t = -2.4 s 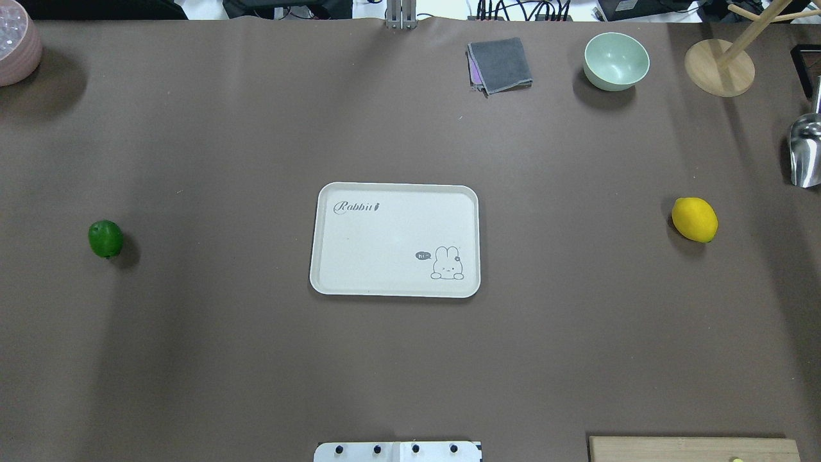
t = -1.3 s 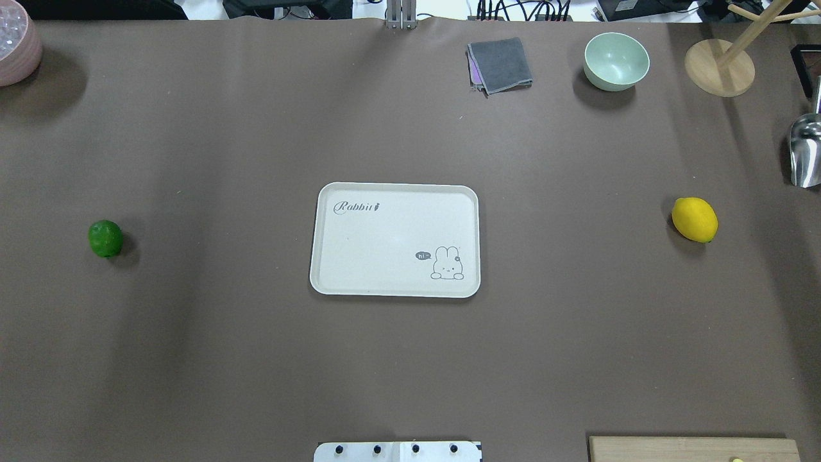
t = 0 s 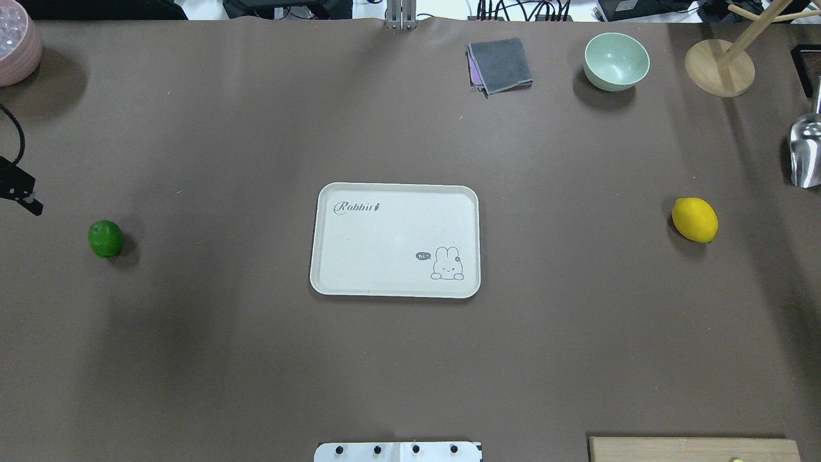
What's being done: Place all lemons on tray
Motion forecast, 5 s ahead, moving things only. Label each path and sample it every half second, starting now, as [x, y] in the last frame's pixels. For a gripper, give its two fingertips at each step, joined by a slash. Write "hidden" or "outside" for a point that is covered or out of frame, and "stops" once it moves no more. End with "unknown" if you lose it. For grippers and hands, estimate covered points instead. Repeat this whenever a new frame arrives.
green lime: [105, 239] [105, 239] [105, 239] [108, 239] [107, 238] [110, 217] [122, 169] [156, 122] [229, 107] [269, 112] [290, 127]
yellow lemon: [694, 219] [694, 219] [694, 219] [694, 219] [694, 219] [691, 219] [685, 217] [653, 190] [549, 169] [455, 189] [440, 208]
robot's left gripper: outside/[38, 212] [44, 225]/[94, 214] [68, 232]/[114, 223] [85, 231]/[129, 222] [97, 234]/[120, 229] [94, 224]/[118, 218] [98, 169]/[125, 163] [142, 117]/[170, 111] [216, 99]/[243, 92] [255, 106]/[281, 98] [276, 121]/[301, 114]
robot's right gripper: outside [779, 176]/outside [709, 187]/[752, 190] [678, 197]/[719, 195] [668, 211]/[709, 206] [672, 217]/[713, 211] [672, 220]/[703, 215] [631, 189]/[661, 186] [525, 161]/[558, 162] [437, 182]/[468, 187] [421, 197]/[452, 205]

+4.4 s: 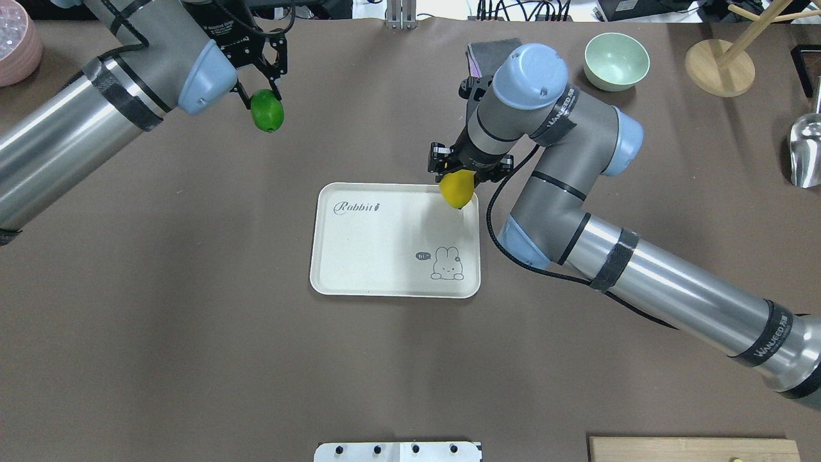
green lime: [267, 110] [288, 126] [310, 151] [326, 181] [337, 200] [344, 207] stops
yellow lemon: [457, 187] [441, 205] [440, 223] stops
robot's left gripper: [251, 105]/[277, 97] [274, 119]/[299, 112] [298, 144]/[322, 138] [314, 174]/[337, 168] [324, 193]/[347, 186] [332, 202]/[354, 195] [318, 201]/[363, 187] [229, 169]/[277, 160] [59, 145]/[111, 146] outside outside
robot's right gripper: [442, 178]/[474, 183] [422, 195]/[453, 203] [427, 219]/[458, 227] [419, 220]/[463, 231] [473, 162]/[520, 178] [598, 109]/[653, 121] [754, 128]/[818, 127] outside outside outside outside

